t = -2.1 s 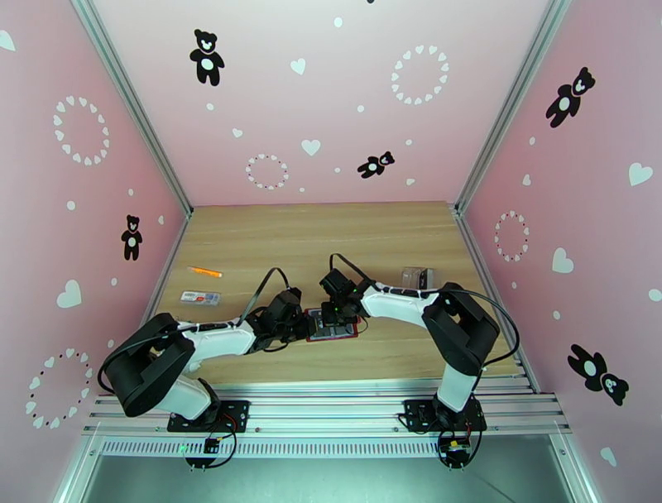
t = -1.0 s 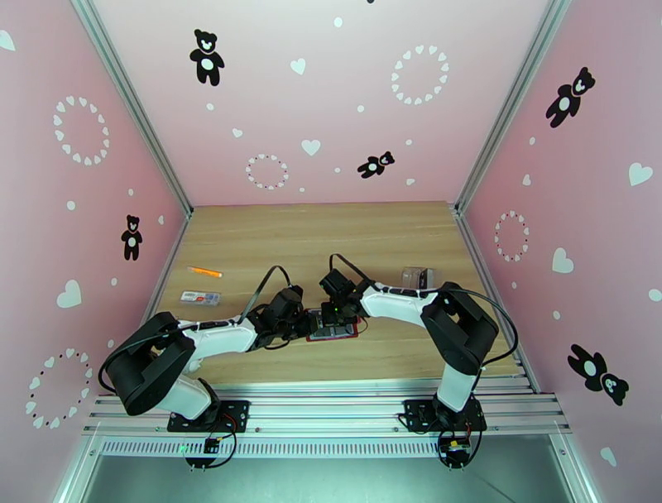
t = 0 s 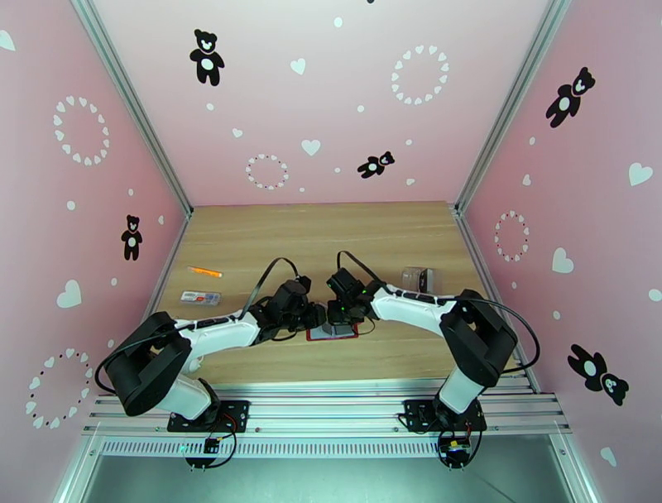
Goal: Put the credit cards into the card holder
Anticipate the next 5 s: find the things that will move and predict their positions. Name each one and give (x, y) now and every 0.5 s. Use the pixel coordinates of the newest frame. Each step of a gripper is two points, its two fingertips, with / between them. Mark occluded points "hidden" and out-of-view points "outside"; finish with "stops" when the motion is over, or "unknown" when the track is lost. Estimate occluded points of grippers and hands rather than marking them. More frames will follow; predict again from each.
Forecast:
black credit card: (328, 321) (336, 320) (342, 320) stops
black credit card: (423, 278) (423, 278) (423, 278) (423, 278) (423, 279) (422, 280) (422, 282) (424, 282) (427, 282) (427, 280) (391, 277)
left gripper: (327, 315)/(327, 319) (339, 314)/(339, 318) (342, 313)/(342, 317) (334, 317)/(334, 321) (328, 318)/(328, 322) (322, 319)/(322, 323) (317, 320)/(317, 324) (317, 320)/(317, 324) (317, 320)/(317, 324) (316, 320)/(316, 324) (316, 311)/(316, 316)
right gripper: (330, 317)/(330, 321) (342, 315)/(342, 319) (348, 313)/(348, 317) (342, 315)/(342, 319) (368, 305)/(370, 308) (393, 295)/(398, 297) (419, 285)/(426, 286) (421, 284)/(427, 285) (425, 282)/(429, 283) (424, 279)/(427, 280) (393, 279)/(395, 282)

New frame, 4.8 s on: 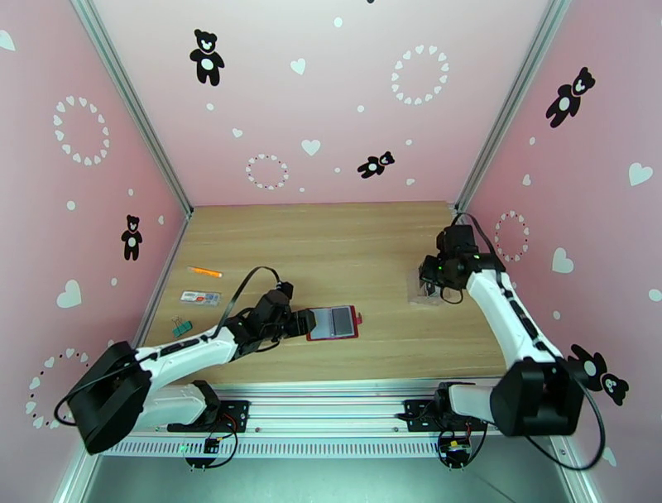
black credit card: (424, 275) (341, 279) (312, 291) (312, 301) (312, 312) (314, 314) (342, 309) (339, 317) (337, 318) stops
left gripper: (316, 319)/(316, 323) (317, 299)/(317, 305) (313, 297)/(309, 309) (311, 307)/(309, 316) (309, 318)/(308, 323) (311, 319)/(309, 326) (308, 318)/(308, 322) (313, 321)/(313, 325) stops
right gripper: (422, 274)/(424, 277) (351, 286)/(352, 290) (322, 297)/(323, 301) (321, 300)/(320, 307) (320, 303)/(318, 313) (318, 309)/(319, 314) (346, 304)/(346, 308) (343, 308)/(343, 312) (340, 310)/(340, 314) stops

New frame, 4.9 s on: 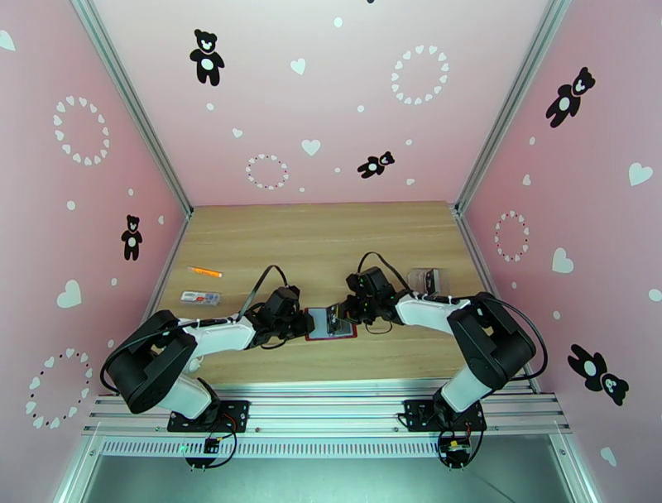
right gripper: (337, 311)/(337, 315) (337, 311)/(337, 315) (336, 312)/(336, 316) (336, 312)/(336, 316) (337, 313)/(337, 319) (335, 314)/(336, 323) (331, 316)/(332, 323) (333, 317)/(334, 322) (331, 317)/(332, 322) (329, 318)/(330, 322) (323, 319)/(324, 323)

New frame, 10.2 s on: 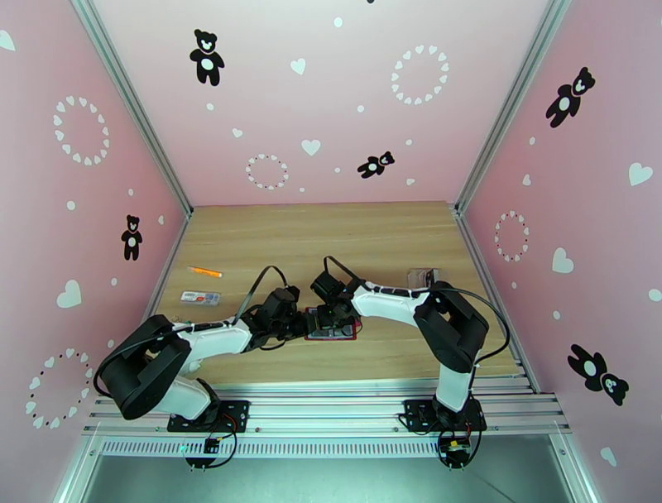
black credit card: (320, 323) (320, 323) (323, 322) (327, 321) (335, 321) (340, 322) stops
left gripper: (316, 322)/(316, 327) (318, 322)/(318, 327) (322, 320)/(322, 325) (326, 318)/(326, 323) (341, 315)/(341, 319) (343, 312)/(343, 317) (329, 314)/(329, 318) (320, 316)/(320, 320) stops
right gripper: (321, 322)/(322, 326) (321, 322)/(322, 326) (324, 320)/(325, 324) (328, 318)/(328, 322) (349, 315)/(349, 319) (378, 300)/(379, 304) (408, 285)/(412, 288) (424, 282)/(431, 283) stops

